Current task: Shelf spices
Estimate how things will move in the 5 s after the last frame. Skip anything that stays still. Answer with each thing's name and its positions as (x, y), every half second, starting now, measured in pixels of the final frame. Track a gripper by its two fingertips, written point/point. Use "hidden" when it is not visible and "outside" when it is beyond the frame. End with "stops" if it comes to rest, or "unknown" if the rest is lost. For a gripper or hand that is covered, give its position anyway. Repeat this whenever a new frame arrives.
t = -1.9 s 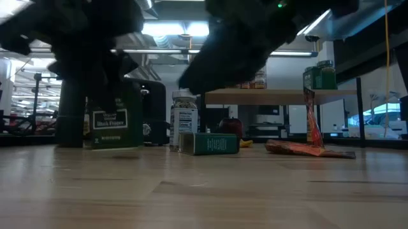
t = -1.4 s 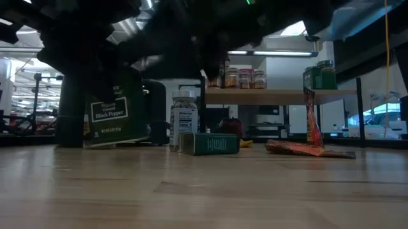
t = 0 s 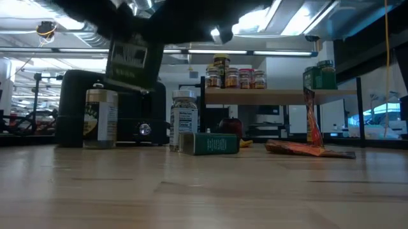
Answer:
green black pepper tin: (135, 55) (146, 39) (236, 1) (272, 39) (288, 70) (294, 77) (298, 78) (302, 78) stops
robot's left gripper: (133, 48)/(120, 38) (134, 21)/(121, 9) (151, 35)/(147, 30) (154, 41)/(153, 36) stops
robot's right gripper: (148, 37)/(157, 43) (158, 25)/(167, 32) outside (270, 32)/(278, 32) (284, 63)/(293, 62) (291, 72)/(300, 71) (296, 73)/(310, 72) (295, 67)/(311, 65) (278, 55)/(293, 55) (275, 74)/(290, 72) (277, 74)/(292, 70)

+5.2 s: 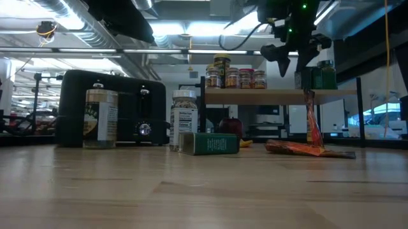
robot's left gripper: (153, 40)/(152, 34) (153, 40)/(152, 34) (151, 42)/(149, 37) (151, 42)/(149, 37) (150, 42)/(149, 36) (147, 38)/(145, 32) (173, 92)/(172, 93) (188, 117)/(190, 120) (190, 123)/(193, 126) (189, 129)/(191, 132) (179, 139)/(179, 143)
robot's right gripper: (282, 76)/(297, 72) (278, 81)/(292, 77) (280, 85)/(294, 80) (282, 86)/(296, 81) (267, 67)/(279, 62) (252, 49)/(262, 52) (241, 109)/(254, 108) (240, 113)/(253, 110) (241, 123)/(254, 118) stops

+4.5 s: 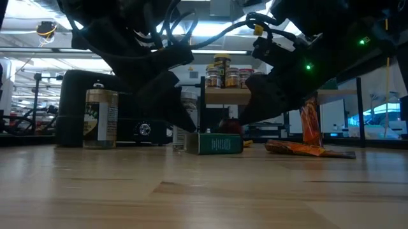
green spice tin: (214, 144) (211, 137) (207, 131) (205, 127) (204, 128) (206, 127) (222, 92) (260, 46) (288, 55) (294, 75) (294, 77)
robot's left gripper: (189, 129)/(191, 132) (179, 139)/(179, 143) (176, 141)/(176, 145) (148, 86)/(147, 86) (139, 62)/(136, 58) stops
robot's right gripper: (240, 123)/(253, 118) (239, 124)/(252, 119) (241, 116)/(251, 114) (213, 105)/(229, 108) (197, 107)/(216, 110) (194, 117)/(214, 118) (209, 95)/(219, 95) (260, 15)/(268, 16) (282, 52)/(290, 51) (286, 73)/(296, 72) (284, 74)/(299, 72)

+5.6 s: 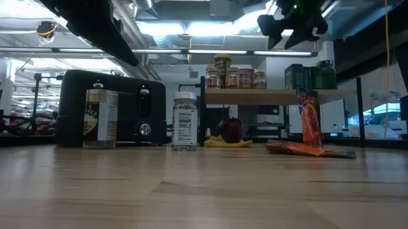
robot's right gripper: (269, 49)/(285, 48) (278, 74)/(294, 72) (281, 82)/(298, 79) (279, 83)/(295, 80) (265, 72)/(282, 72) (262, 80)/(278, 79) (264, 78)/(281, 77) (268, 78)/(285, 76) (260, 60)/(276, 59) (262, 30)/(270, 44) (240, 70)/(251, 76)

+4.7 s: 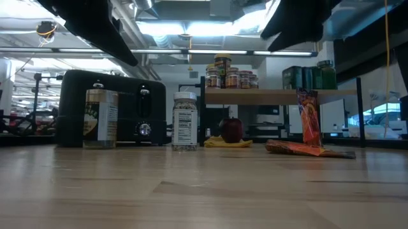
robot's left gripper: (136, 63)/(133, 60) (135, 64)/(132, 61) (164, 36)/(160, 29) (183, 51)/(181, 45) (162, 91)/(161, 92) (167, 106)/(168, 108) (171, 117)/(171, 119) (172, 116)/(168, 118) (170, 118)/(170, 121) (174, 123)/(171, 126) (166, 121)/(161, 125)
robot's right gripper: (262, 39)/(269, 51) (228, 83)/(240, 86) (254, 44)/(260, 58) (255, 32)/(265, 43) (218, 96)/(231, 96) (196, 118)/(212, 116) (195, 124)/(211, 121) (199, 130)/(214, 125) (199, 129)/(214, 124) (203, 134)/(217, 128) (196, 107)/(209, 106)

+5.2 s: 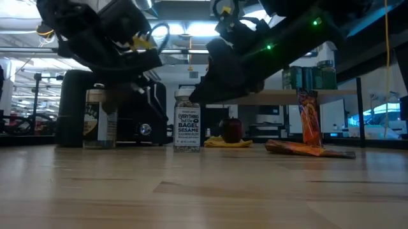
white-lidded bagel seasoning jar: (187, 121) (189, 120) (190, 120) (193, 120) (195, 120) (196, 121) (198, 122) (233, 68) (264, 25) (265, 50) (263, 65)
robot's left gripper: (166, 120)/(164, 125) (173, 121)/(172, 124) (174, 128)/(172, 131) (176, 126)/(171, 127) (175, 126)/(169, 127) (175, 126)/(168, 127) (174, 127)/(167, 128) (166, 135)/(159, 136) (167, 134)/(161, 136) (167, 134)/(161, 136) (170, 131)/(164, 133)
robot's right gripper: (192, 101)/(206, 102) (189, 102)/(203, 102) (182, 96)/(200, 97) (181, 94)/(200, 96) (182, 96)/(199, 96) (185, 98)/(196, 99) (188, 101)/(199, 101) (211, 49)/(221, 52) (256, 8)/(268, 11) (258, 38)/(270, 38) (256, 54)/(268, 56)

